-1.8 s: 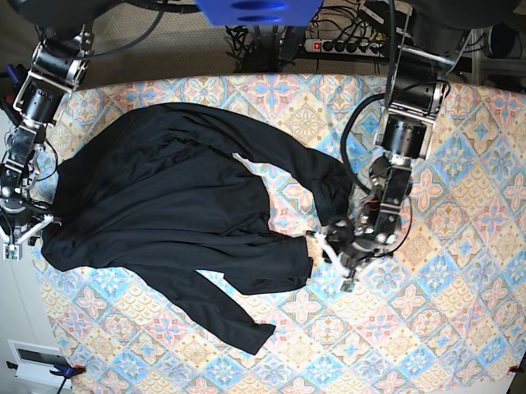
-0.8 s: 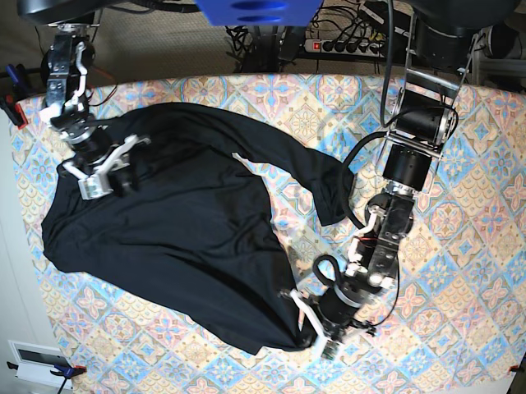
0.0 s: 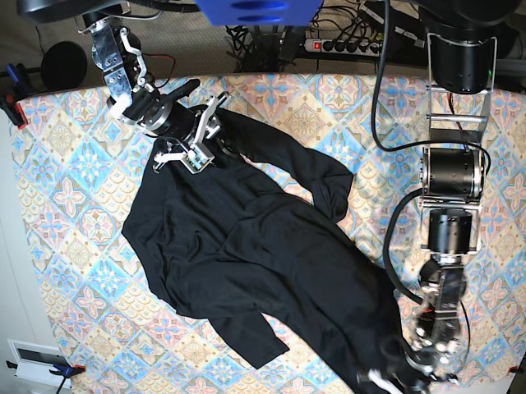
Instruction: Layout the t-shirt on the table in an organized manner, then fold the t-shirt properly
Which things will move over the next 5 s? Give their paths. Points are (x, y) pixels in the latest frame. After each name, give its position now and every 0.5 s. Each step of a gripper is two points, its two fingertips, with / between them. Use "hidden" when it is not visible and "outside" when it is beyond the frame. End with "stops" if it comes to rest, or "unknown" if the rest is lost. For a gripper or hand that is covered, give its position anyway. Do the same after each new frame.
black long-sleeved t-shirt: (255, 248) (252, 243) (251, 242) (251, 242) (256, 238) (264, 233) (266, 231) (267, 231) (274, 228) (293, 225) (296, 225)
robot's left gripper: outside (410, 346)/(390, 344) (402, 266)/(383, 266) (355, 260)/(342, 260) (372, 275)/(370, 275) (399, 195)/(395, 194) (435, 181)/(419, 187) (396, 196)/(391, 197) (429, 209)/(428, 209) (461, 228)/(460, 228) (459, 226)/(458, 226)
robot's right gripper: (230, 152)/(220, 162) (230, 153)/(220, 163) (230, 153)/(220, 163) (230, 154)/(220, 163) (222, 162)/(211, 171) (218, 163)/(207, 172) (216, 164)/(205, 173) (152, 171)/(140, 175) (157, 184)/(143, 185) (157, 206)/(142, 206) (176, 196)/(162, 196)

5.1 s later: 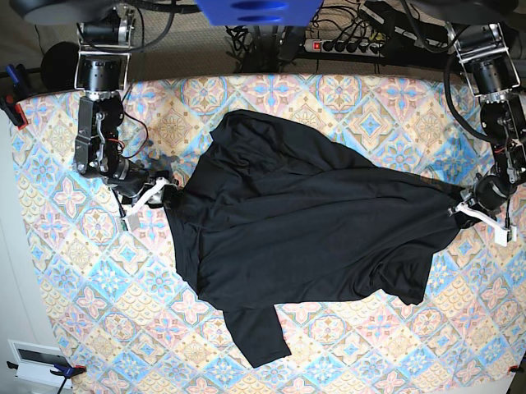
black long-sleeved t-shirt: (296, 225) (296, 225) (260, 226) (227, 228) (227, 229) (236, 238) (236, 241) (234, 241) (234, 241) (235, 241) (239, 241)
robot's left gripper: (458, 226)/(457, 226) (448, 224)/(447, 225) (403, 220)/(402, 220) (387, 221)/(370, 221) (358, 265)/(345, 266) (382, 341)/(380, 342) (415, 333)/(394, 336) (405, 242)/(383, 245) (384, 216)/(367, 217) (394, 248)/(394, 248) (430, 236)/(429, 236)
robot's right gripper: (178, 197)/(164, 197) (171, 207)/(169, 207) (89, 198)/(89, 197) (48, 212)/(47, 211) (43, 234)/(42, 234) (50, 222)/(48, 222) (57, 217)/(56, 217) (60, 215)/(59, 215) (69, 210)/(68, 210) stops

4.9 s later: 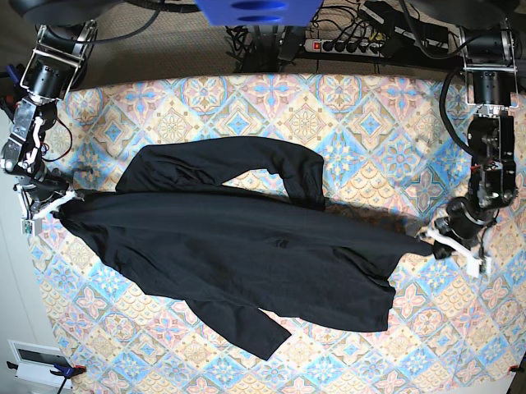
black long-sleeved t-shirt: (238, 241) (241, 239) (242, 237) (242, 237) (241, 234) (241, 232) (241, 231) (240, 230) (235, 227) (229, 219) (227, 218)
robot's left gripper: (436, 257)/(436, 257) (434, 213)/(424, 213) (363, 177)/(348, 175) (306, 189)/(294, 186) (346, 165)/(344, 165) (386, 155)/(384, 155) (386, 156)/(384, 156) (386, 156)/(385, 156) (385, 154)/(384, 154) (393, 119)/(391, 118) (399, 125)/(397, 125)
robot's right gripper: (67, 211)/(66, 210) (61, 210)/(59, 210) (58, 227)/(47, 226) (73, 197)/(61, 197) (86, 181)/(75, 181) (121, 167)/(111, 168) (111, 167)/(95, 166) (107, 174)/(100, 173) (79, 146)/(78, 146) (71, 133)/(71, 133) (73, 132)/(72, 132)

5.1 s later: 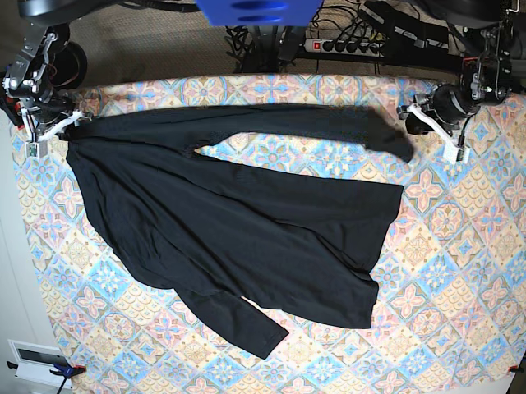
black long-sleeved t-shirt: (227, 218) (228, 217) (228, 217) (231, 216) (242, 212) (248, 209) stops
robot's left gripper: (409, 130)/(404, 130) (411, 189)/(405, 190) (412, 188)/(395, 193) (393, 193)/(374, 197) (422, 176)/(421, 176) (432, 151)/(431, 151) (427, 139)/(427, 140) (432, 130)/(413, 132) (392, 120)/(372, 120) (408, 121)/(387, 122) (410, 126)/(392, 130)

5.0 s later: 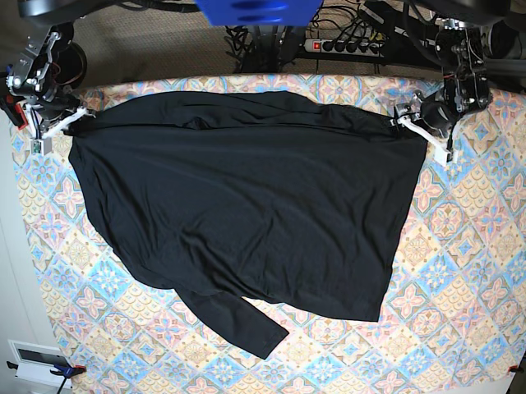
robot's left gripper: (410, 126)/(392, 130) (366, 101)/(365, 100) (414, 138)/(412, 138) (423, 187)/(421, 187) (417, 156)/(415, 156) (422, 151)/(414, 152) (423, 145)/(410, 146) stops
robot's right gripper: (77, 127)/(77, 127) (77, 127)/(76, 127) (77, 128)/(77, 128) (77, 128)/(77, 128) (77, 128)/(77, 128) (77, 128)/(77, 127) (92, 141)/(79, 141) (165, 113)/(153, 123) (176, 101)/(163, 114) (175, 102)/(164, 118) (168, 118)/(167, 119)

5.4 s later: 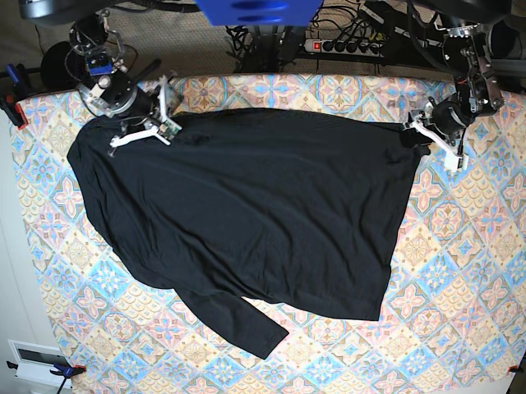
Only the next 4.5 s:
black long-sleeved t-shirt: (245, 213) (247, 219) stops
robot's left gripper: (415, 144)/(402, 145) (416, 144)/(403, 145) (425, 161)/(413, 164) (421, 144)/(408, 144) (418, 128)/(405, 130) (400, 137)/(394, 137) (402, 194)/(401, 194) (400, 176)/(400, 176) (415, 128)/(398, 131) (397, 140)/(384, 143)
robot's right gripper: (163, 132)/(162, 133) (153, 170)/(152, 170) (144, 168)/(143, 169) (153, 167)/(144, 177) stops

